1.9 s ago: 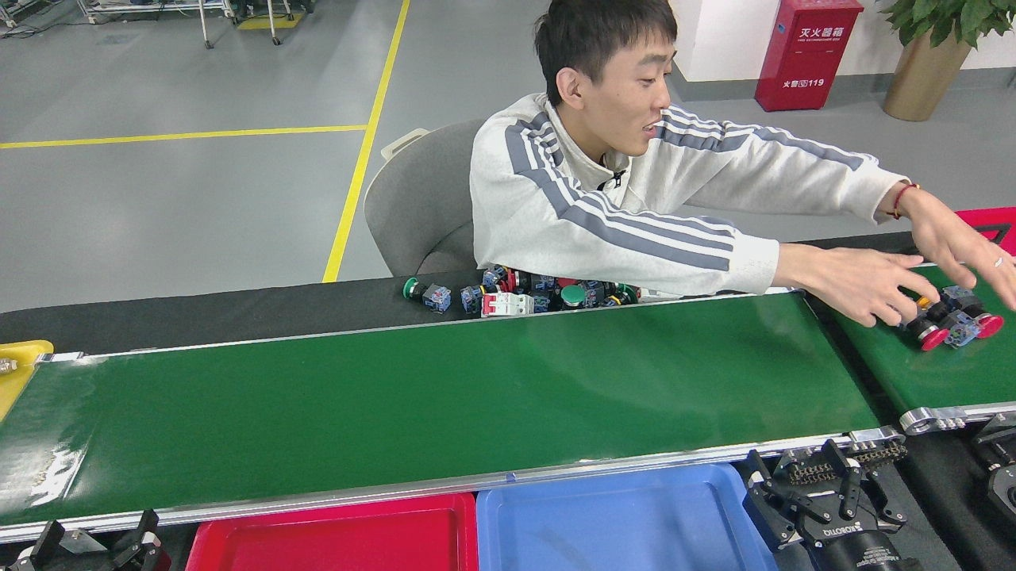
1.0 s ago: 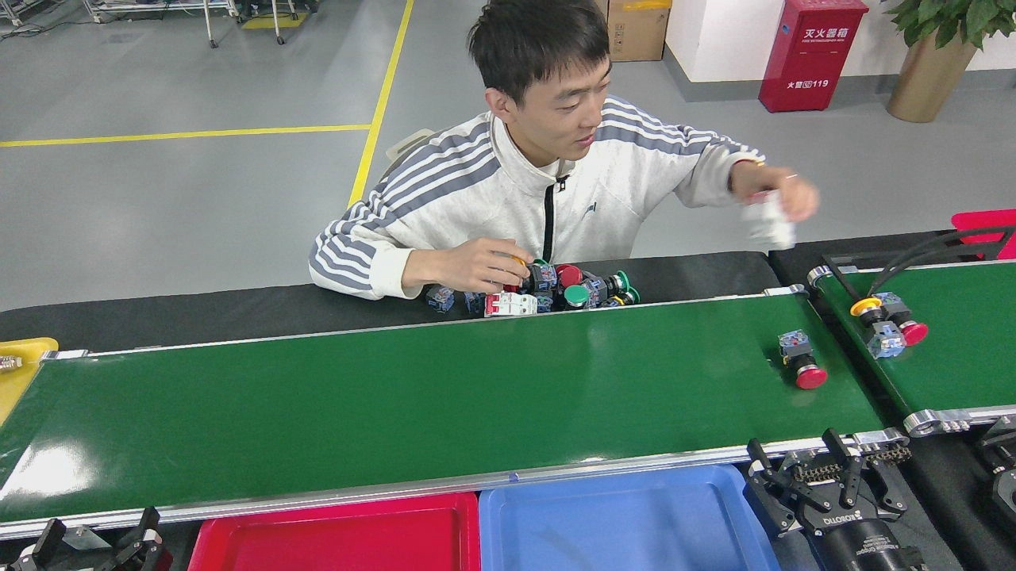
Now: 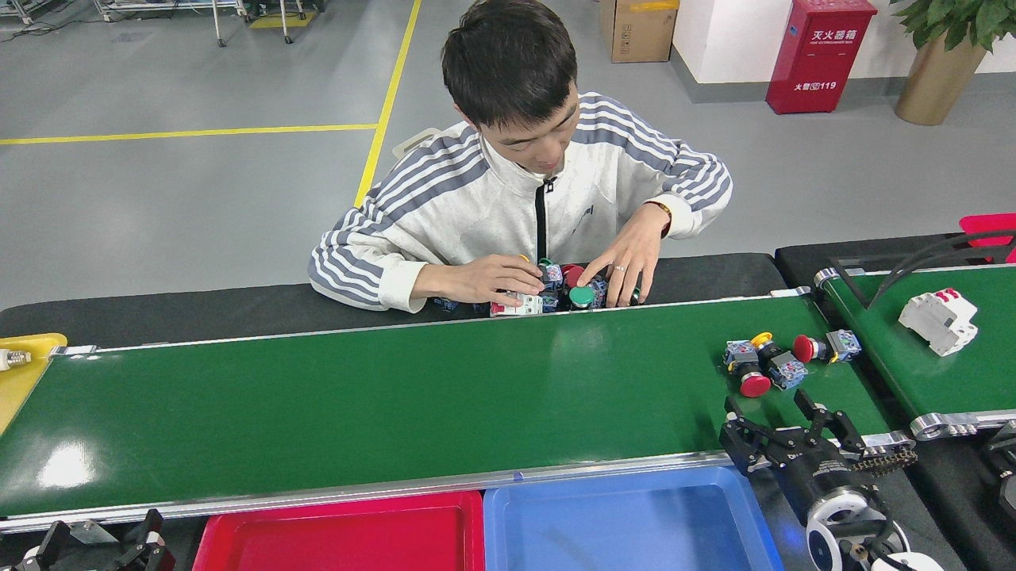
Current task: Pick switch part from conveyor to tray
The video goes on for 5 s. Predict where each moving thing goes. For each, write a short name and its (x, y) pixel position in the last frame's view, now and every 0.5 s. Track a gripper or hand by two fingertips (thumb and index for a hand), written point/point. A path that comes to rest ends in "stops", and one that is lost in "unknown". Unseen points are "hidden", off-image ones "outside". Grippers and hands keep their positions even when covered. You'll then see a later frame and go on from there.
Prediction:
red push-button switch: (746, 368) (715, 370) (693, 369) (680, 359) (621, 380) (426, 547) hidden hidden hidden hidden hidden
yellow push-button switch: (778, 360) (743, 358) (716, 357) (702, 354) (637, 365) (403, 552) (353, 558) (354, 558) (356, 557) stops
red push-button switch: (827, 347) (797, 350) (768, 353) (747, 352) (709, 355) (683, 358) (639, 357) (609, 359) (579, 362) (554, 363) (519, 365)
white circuit breaker: (938, 320) (899, 329) (854, 349) (818, 374) (780, 374) (753, 379) (707, 378) (674, 379) (644, 382) (616, 381) (619, 402)
green push-button switch: (619, 289) (645, 289) (688, 273) (937, 256) (956, 345) (916, 349) (811, 356) (782, 359) (753, 362) (731, 365) (696, 366)
green push-button switch: (629, 297) (660, 292) (704, 270) (937, 230) (984, 324) (953, 338) (895, 332) (815, 355) (790, 360) (768, 365) (731, 366)
green push-button switch: hidden hidden (716, 281) (974, 248) (969, 321) (943, 329) (922, 361) (858, 365) (828, 371) (808, 376) (771, 377)
red push-button switch: (575, 281) (574, 281) (580, 281) (596, 282) (592, 281) (600, 283) (605, 290) (618, 289) (920, 231) (968, 341) (920, 355)
green push-button switch: (591, 293) (591, 292) (596, 292) (612, 295) (608, 295) (612, 297) (605, 296) (628, 294) (945, 224) (996, 336) (962, 345)
red push-button switch: hidden hidden hidden hidden hidden hidden hidden hidden (918, 238) (1008, 362) (982, 360)
green push-button switch: (549, 274) (549, 274) (556, 274) (572, 276) (568, 274) (574, 274) (565, 274) (567, 274) (570, 276) (581, 276) (585, 283)
red push-button switch: (549, 300) (550, 300) (557, 300) (572, 300) (568, 300) (574, 301) (567, 300) (568, 300) (571, 298) (581, 298) (581, 300)
white circuit breaker: (516, 306) (517, 306) (523, 306) (539, 306) (535, 306) (541, 306) (532, 306) (535, 306) (537, 306) (546, 306) (548, 306)
yellow push-button switch: (514, 270) (516, 270) (523, 270) (540, 270) (537, 270) (543, 271) (534, 270) (535, 270) (538, 270) (548, 271) (546, 272)
hand on the left: (525, 270)/(543, 274) (525, 271)/(543, 278) (531, 271)/(549, 279) (547, 271)/(564, 279) (543, 271)/(560, 278) (551, 274)/(570, 293) (542, 274)/(561, 293) (545, 274)/(564, 293) (548, 274)/(567, 293) (557, 276)/(576, 295) (552, 272)/(571, 280)
hand on the right: (579, 284)/(613, 305) (629, 281)/(650, 302) (687, 264)/(701, 285) (916, 252)/(963, 242) (943, 296)/(1003, 296) (580, 258)/(606, 280) (595, 280)/(585, 301) (601, 288)/(609, 309) (892, 251)/(946, 227) (954, 324)/(1008, 309) (575, 245)/(575, 269)
robot's left gripper: (70, 528)/(156, 518) (72, 522)/(157, 512) (73, 520)/(159, 510) (106, 495)/(186, 488) stops
robot's right gripper: (801, 394)/(736, 401) (765, 384)/(704, 390) (752, 373)/(692, 379) (720, 359)/(684, 364) (643, 375)/(631, 380) (464, 487)/(433, 566) (706, 473)/(643, 496) (735, 421)/(667, 427) (688, 390)/(626, 401) (631, 371)/(587, 381) (611, 397)/(608, 399)

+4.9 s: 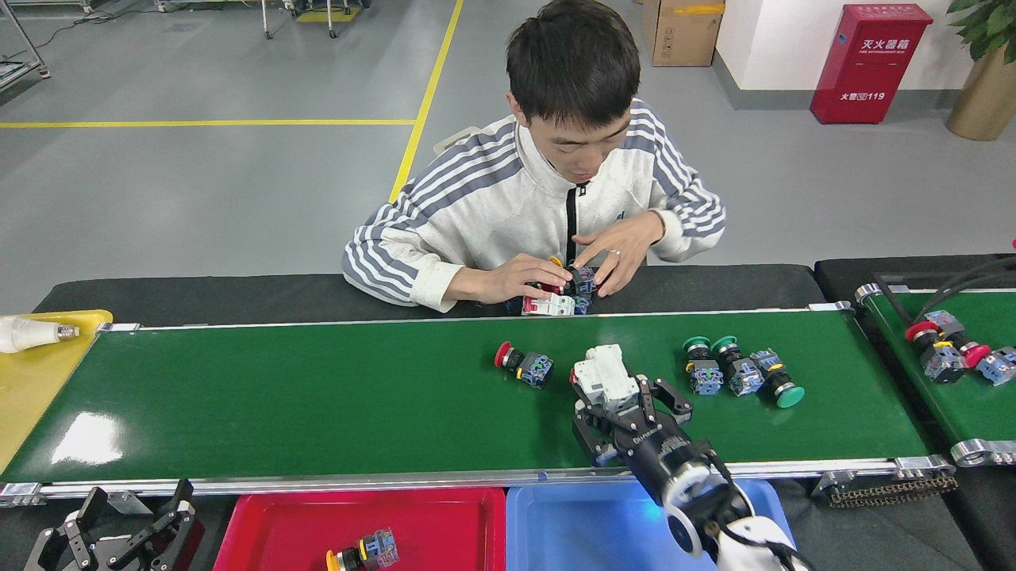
red push-button switch: (524, 365) (486, 366) (455, 366) (424, 366) (394, 362) (385, 355) (405, 409) (402, 486) (367, 500) (345, 511) (335, 515)
white circuit breaker: (605, 379) (710, 552) (710, 557) (711, 556) hidden hidden hidden hidden (732, 564) (720, 560) (710, 557)
green push-button switch: (702, 366) (661, 366) (631, 366) (598, 366) (565, 366) (538, 361) (514, 355) (486, 354) (456, 355) (410, 358) (365, 362)
green push-button switch: (737, 366) (697, 365) (666, 366) (633, 366) (599, 367) (569, 365) (559, 367) (539, 395) (459, 504) hidden hidden
green push-button switch: (776, 377) (735, 378) (704, 379) (670, 379) (633, 379) (597, 377) (585, 379) (572, 408) (505, 501) (461, 549) (452, 550)
red push-button switch: (935, 352) (826, 373) (801, 375) (769, 377) (736, 377) (707, 380) (685, 384) (658, 388) (625, 389) (578, 387) (530, 385)
green push-button switch: (962, 343) (956, 359) (889, 374) (821, 392) (772, 400) (744, 402) (721, 408) (692, 412) (660, 411) (613, 409) (565, 406)
red push-button switch: (991, 363) (924, 341) (874, 350) (840, 368) (807, 376) (780, 379) (759, 385) (734, 389) (703, 390) (655, 386) (606, 382)
green push-button switch: (584, 281) (590, 298) (674, 300) (877, 340) (936, 358) (867, 372) (822, 390) (798, 395) (765, 396) (717, 391) (666, 385)
red push-button switch: (581, 300) (584, 302) (668, 289) (897, 332) (976, 352) (907, 365) (855, 382) (832, 387) (800, 387) (750, 381) (700, 376)
red push-button switch: (564, 287) (578, 291) (683, 285) (904, 323) (972, 341) (920, 365) (889, 391) (865, 398) (833, 399) (784, 393) (733, 386)
white circuit breaker: (548, 306) (548, 306) (554, 303) (555, 303) (557, 301) (581, 296) hidden hidden (995, 376) (904, 380) (825, 379)
green push-button switch: hidden hidden hidden hidden hidden hidden hidden hidden (521, 295) (539, 285) (840, 252)
yellow push-button switch: (548, 271) (538, 274) (540, 274) (541, 274) (541, 274) hidden hidden (562, 280) (543, 289) (552, 288) (866, 248)
red push-button switch: hidden hidden hidden hidden hidden (525, 303) hidden hidden (546, 299) (565, 293) (878, 252)
hand on the left: (552, 271)/(571, 278) (549, 278)/(569, 293) (554, 278)/(575, 294) (556, 279)/(576, 296) (556, 277)/(576, 292) (566, 276)/(586, 279) (579, 276)/(601, 281) (576, 279)/(598, 284) (543, 271)/(561, 262) (518, 261)/(534, 248) (538, 274)/(554, 269)
hand on the right: (575, 239)/(573, 265) (578, 277)/(587, 298) (662, 275)/(680, 299) (860, 327)/(907, 325) (760, 309)/(795, 314) (599, 271)/(610, 294) (785, 291)/(797, 309) (905, 287)/(927, 305) (643, 260)/(643, 292) (532, 266)/(532, 293) (831, 242)/(868, 263)
robot's left gripper: (106, 495)/(187, 488) (183, 452)/(258, 457) (352, 384)/(417, 396) (383, 368)/(443, 379) (371, 368)/(429, 375) (387, 363)/(399, 364) (447, 396)/(457, 402) (374, 476)/(419, 526) (226, 452)/(296, 464) (231, 442)/(301, 452) (319, 378)/(378, 389)
robot's right gripper: (601, 377)/(598, 379) (732, 505)/(690, 553) (761, 450)/(697, 454) (717, 402)/(655, 410) (649, 376)/(591, 390) (601, 368)/(546, 383) (575, 368)/(572, 369) (566, 392)/(565, 392) (499, 488)/(449, 549) (629, 432)/(567, 456) (706, 440)/(637, 442)

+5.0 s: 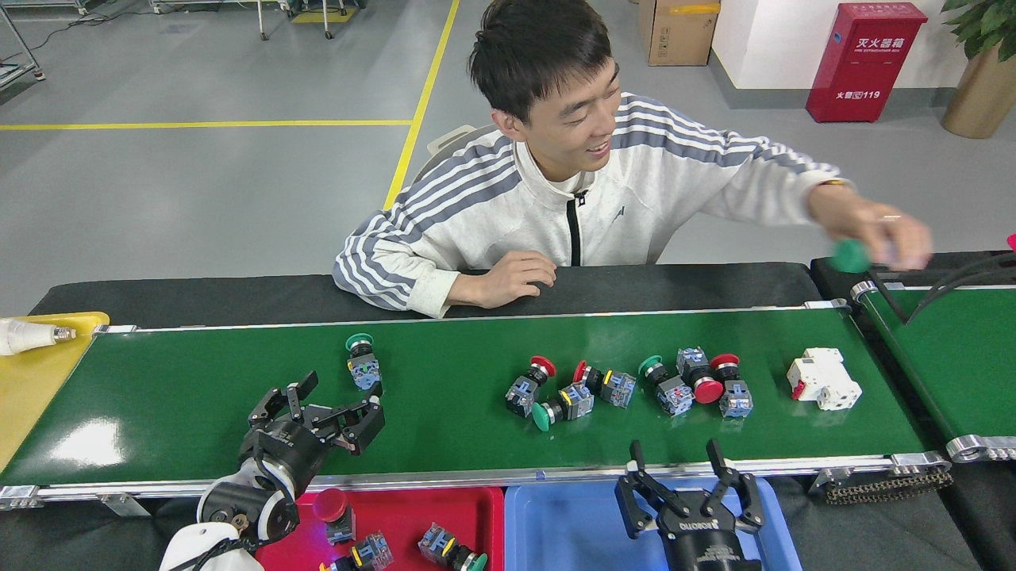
yellow push-button switch: (357, 557) (358, 555) (365, 553) (395, 542) (408, 540) (397, 545) (384, 547) (372, 550) (364, 551) (360, 551) (352, 554)
red push-button switch: (335, 515) (336, 514) (344, 510) (379, 494) (392, 489) (382, 495) (374, 499) (362, 504) (352, 507) (349, 507) (340, 511)
white circuit breaker: (710, 557) (712, 554) (718, 556) (746, 564) (764, 569) (754, 568) (745, 566) (735, 565) (727, 564) (721, 560) (711, 557)
green push-button switch: (364, 362) (330, 360) (314, 359) (385, 390) (425, 491) (447, 518) (442, 522) (432, 524) (423, 525) (419, 524) (411, 527)
green push-button switch: (452, 550) (454, 548) (459, 546) (487, 541) (501, 542) (492, 548) (485, 549) (474, 549) (466, 548) (462, 548) (455, 549)
red push-button switch: (529, 385) (494, 385) (468, 384) (471, 379) (458, 376) (410, 377) (366, 377) (318, 381) (274, 383) (246, 381) (236, 372)
green push-button switch: (564, 406) (526, 406) (500, 406) (501, 403) (485, 398) (437, 399) (392, 400) (343, 402) (301, 401) (279, 389) (255, 380)
red push-button switch: (605, 382) (570, 382) (547, 375) (558, 368) (567, 361) (500, 457) (463, 559) (451, 569) (443, 569) (443, 569) hidden
green push-button switch: (665, 385) (631, 385) (619, 370) (623, 361) (609, 357) (561, 355) (517, 354) (471, 354) (428, 354) (392, 355) (349, 358)
red push-button switch: (698, 376) (664, 377) (653, 373) (661, 378) (648, 381) (601, 378) (555, 375) (507, 373) (463, 373) (427, 373) (383, 375)
red push-button switch: (732, 385) (696, 387) (689, 389) (699, 401) (685, 407) (637, 402) (590, 398) (541, 396) (497, 394) (460, 394) (415, 396)
white circuit breaker: (824, 379) (788, 380) (764, 384) (771, 401) (758, 409) (709, 402) (660, 397) (610, 393) (564, 390) (526, 389) (481, 389)
green push-button switch: (854, 251) (942, 352) (918, 384) (900, 413) (885, 429) (833, 420) (783, 412) (732, 404) (687, 394) (658, 382) (625, 375)
yellow push-button switch: (881, 246) (928, 310) (930, 337) (954, 404) (950, 438) (894, 428) (842, 418) (787, 409) (738, 401) (707, 394) (677, 377)
red push-button switch: (892, 251) (968, 317) (976, 345) (993, 386) (981, 408) (935, 402) (885, 393) (830, 383) (781, 375) (745, 371) (710, 362)
hand on the left: (540, 274)/(556, 270) (542, 277)/(559, 276) (561, 271)/(580, 280) outside (537, 263)/(544, 270) (534, 252)/(547, 267) (522, 253)/(535, 268) (505, 255)/(518, 268) (492, 255)/(505, 268) (486, 256)/(499, 269) (475, 258)/(488, 270)
hand on the right: (846, 241)/(884, 262) (849, 220)/(881, 232) (714, 235)/(731, 245) (671, 240)/(682, 251) (674, 246)/(686, 260) (636, 228)/(650, 242) (619, 222)/(635, 237) (602, 221)/(617, 235) (590, 220)/(604, 235) (582, 220)/(598, 236) (569, 220)/(585, 235)
robot's left gripper: (319, 377)/(378, 387) (310, 365)/(368, 369) (310, 362)/(320, 362) (397, 358)/(406, 362) (389, 451)/(436, 499) (234, 439)/(301, 453) (230, 439)/(295, 455) (243, 412)/(298, 438) (235, 404)/(289, 420) (224, 391)/(282, 399) (211, 391)/(264, 393)
robot's right gripper: (702, 436)/(632, 439) (606, 396)/(544, 408) (607, 379)/(547, 392) (601, 369)/(560, 378) (572, 367)/(571, 368) (549, 447)/(492, 485) (543, 440)/(481, 477) (756, 462)/(681, 455) (679, 404)/(613, 401) (664, 391)/(599, 390) (668, 393)/(604, 394)

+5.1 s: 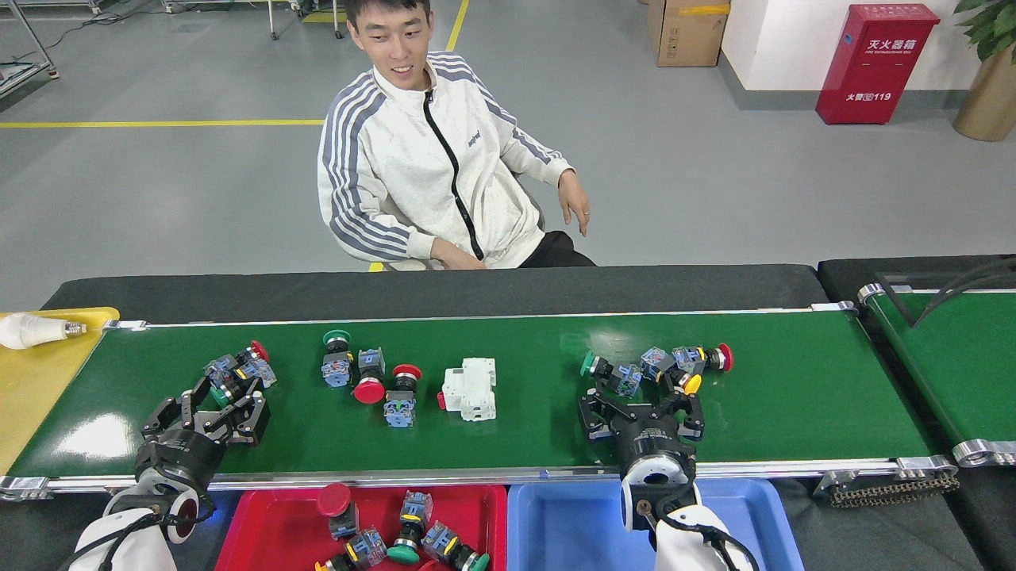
yellow push-button switch: (351, 555) (362, 551) (362, 550) (359, 551) (355, 552) (345, 555) (331, 561) stops
red push-button switch: (338, 511) (350, 506) (351, 506) (352, 507) (346, 510) (333, 516) (317, 524) stops
red push-button switch: (237, 366) (234, 353) (205, 354) (178, 353) (138, 357) (85, 368) hidden (0, 420) (2, 419) hidden hidden
green push-button switch: (246, 377) (266, 376) (287, 426) (308, 515) (312, 559) (301, 564) (286, 568) (286, 569) (293, 568) stops
green push-button switch: (336, 358) (323, 354) (305, 360) (276, 359) (236, 363) (186, 373) (125, 388) (88, 391) (62, 388) (22, 396) (8, 408)
red push-button switch: (370, 376) (355, 371) (343, 366) (313, 366) (273, 370) (223, 378) (165, 392) (128, 396) (101, 393) (61, 400) (31, 402)
red push-button switch: (402, 397) (385, 392) (359, 393) (327, 393) (287, 397) (237, 405) (179, 419) (188, 423) (246, 476) (234, 563) (235, 563)
white circuit breaker: (468, 389) (452, 387) (419, 389) (389, 389) (348, 391) (299, 398) (243, 409) (254, 409) (283, 404) (242, 410) (207, 411)
green push-button switch: (611, 374) (596, 373) (572, 368) (457, 489) (398, 557) (389, 567) (377, 569) (375, 569) (381, 569) hidden hidden
yellow push-button switch: (670, 371) (629, 359) (599, 358) (568, 360) (529, 360) (482, 362) (429, 367) (393, 369) (365, 370) (328, 373) (295, 376)
red push-button switch: (702, 360) (686, 362) (657, 362) (628, 363) (589, 362) (541, 363) (488, 365) (452, 367) (424, 369) (386, 372) (353, 375)
hand on the left: (473, 259)/(486, 270) (487, 255)/(501, 268) (487, 255)/(502, 268) (491, 255)/(504, 268) (485, 256)/(498, 269) (470, 258)/(482, 271) (448, 261)/(460, 273) stops
hand on the right: (567, 220)/(583, 235) (582, 222)/(599, 236) (583, 222)/(600, 236) (586, 221)/(603, 236) (580, 220)/(598, 235) (564, 220)/(581, 235) (540, 220)/(556, 235) stops
robot's left gripper: (224, 384)/(253, 384) (256, 383)/(270, 384) (267, 433)/(292, 445) (250, 481)/(308, 511) (150, 490)/(225, 490) (147, 444)/(216, 452) (137, 438)/(200, 438) (173, 422)/(180, 422) (235, 480)/(278, 498) (189, 501)/(253, 520) (95, 522)/(175, 509)
robot's right gripper: (668, 383)/(604, 384) (603, 372)/(601, 373) (574, 374)/(573, 374) (485, 470)/(427, 523) (553, 425)/(490, 458) (775, 452)/(702, 444) (778, 457)/(706, 452) (779, 458)/(707, 454) (809, 446)/(737, 441) (802, 434)/(733, 436) (788, 426)/(721, 430)

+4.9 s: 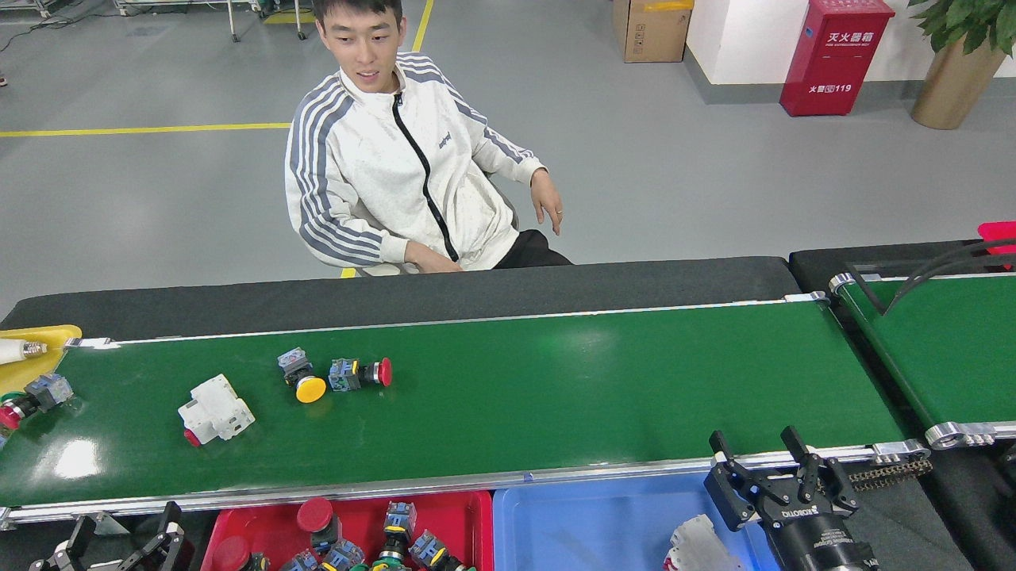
red push-button switch: (35, 401) (14, 407) (7, 409) hidden hidden hidden hidden hidden hidden hidden hidden
white circuit breaker: (214, 411) (181, 413) (141, 418) (79, 435) (73, 422) (255, 452) (472, 505) (550, 531) (572, 535) stops
yellow push-button switch: (302, 376) (269, 377) (232, 381) (176, 395) (141, 397) (111, 399) (76, 402) (39, 407) (14, 406) hidden hidden
red push-button switch: (360, 374) (327, 377) (290, 380) (237, 391) (201, 395) (171, 396) (135, 399) (99, 403) (71, 401) (44, 400) (25, 401)
hand on the left: (448, 260)/(460, 273) (446, 260)/(459, 273) (445, 261)/(458, 273) (426, 265)/(439, 276) (424, 265)/(437, 276) (417, 266)/(429, 277) (383, 270)/(392, 280) (371, 271)/(379, 281) (361, 271)/(369, 281) (328, 271)/(338, 281) (299, 271)/(310, 282)
hand on the right: (540, 220)/(556, 235) (538, 220)/(556, 235) (536, 220)/(553, 235) (517, 223)/(533, 236) (513, 224)/(529, 236) (519, 229)/(535, 242) (517, 251)/(531, 260) (514, 259)/(526, 266) (509, 263)/(521, 270) (478, 267)/(491, 273) (448, 270)/(460, 276)
robot's left gripper: (97, 522)/(177, 510) (109, 454)/(184, 442) (110, 436)/(181, 422) (49, 457)/(117, 434) (61, 445)/(86, 436) (248, 444)/(270, 449) (462, 497)/(480, 515) (511, 506)/(569, 563) (362, 462)/(429, 484) (75, 556)/(165, 543) (100, 544)/(183, 541)
robot's right gripper: (789, 432)/(721, 436) (778, 418)/(712, 426) (766, 422)/(701, 431) (757, 415)/(693, 428) (749, 414)/(685, 429) (756, 414)/(692, 429) (771, 412)/(706, 424) (781, 426)/(715, 436) (802, 442)/(733, 451) (807, 456)/(738, 464) (817, 456)/(747, 464)

